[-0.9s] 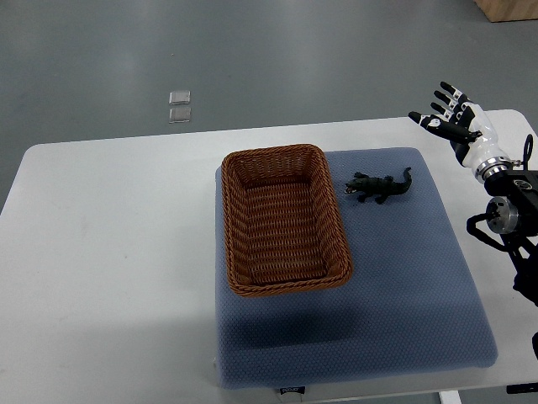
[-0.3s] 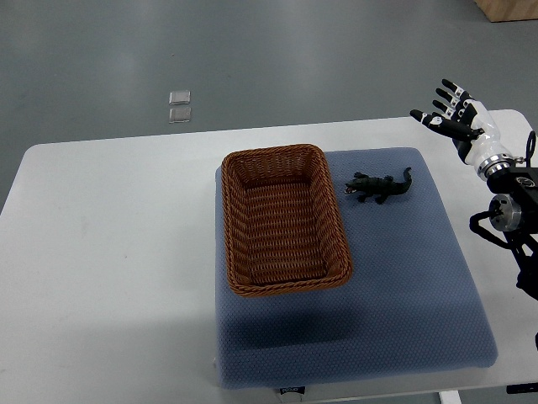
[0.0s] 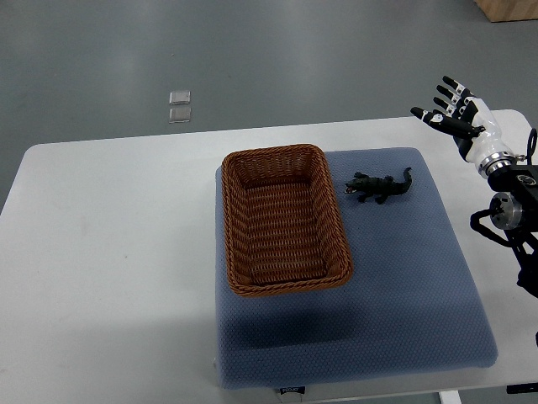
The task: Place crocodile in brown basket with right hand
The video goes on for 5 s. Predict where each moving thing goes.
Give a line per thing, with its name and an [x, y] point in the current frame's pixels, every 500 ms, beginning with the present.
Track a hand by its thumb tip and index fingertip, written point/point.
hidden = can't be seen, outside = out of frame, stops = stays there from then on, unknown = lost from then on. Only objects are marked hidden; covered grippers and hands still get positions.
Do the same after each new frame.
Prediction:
right white and black robot hand: [413, 110]/[445, 78] [412, 111]/[444, 79] [408, 115]/[439, 81] [402, 131]/[419, 80] [396, 178]/[370, 121] [400, 198]/[365, 149] [391, 194]/[354, 155] [395, 197]/[361, 162] [393, 199]/[361, 169] [393, 197]/[363, 171] [393, 191]/[365, 169]

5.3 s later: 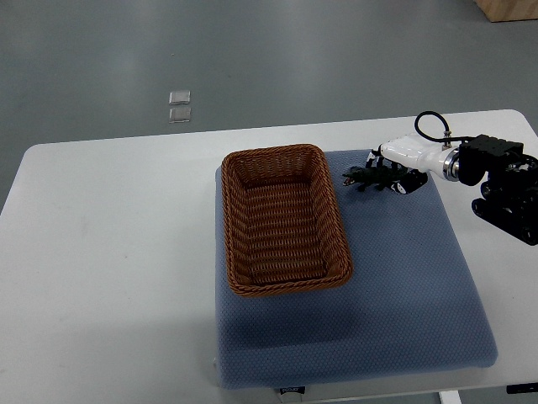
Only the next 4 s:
dark green toy crocodile: [377, 177] [364, 172] [321, 168] [285, 167] [286, 188] [286, 208] [287, 214] stops
right white and black robot hand: [393, 188]/[367, 167] [381, 185]/[355, 161] [341, 181]/[315, 151] [308, 179]/[280, 143] [313, 189]/[278, 146] [319, 199]/[275, 148] [343, 160]/[337, 107] [371, 120]/[400, 74] [388, 115]/[414, 83]

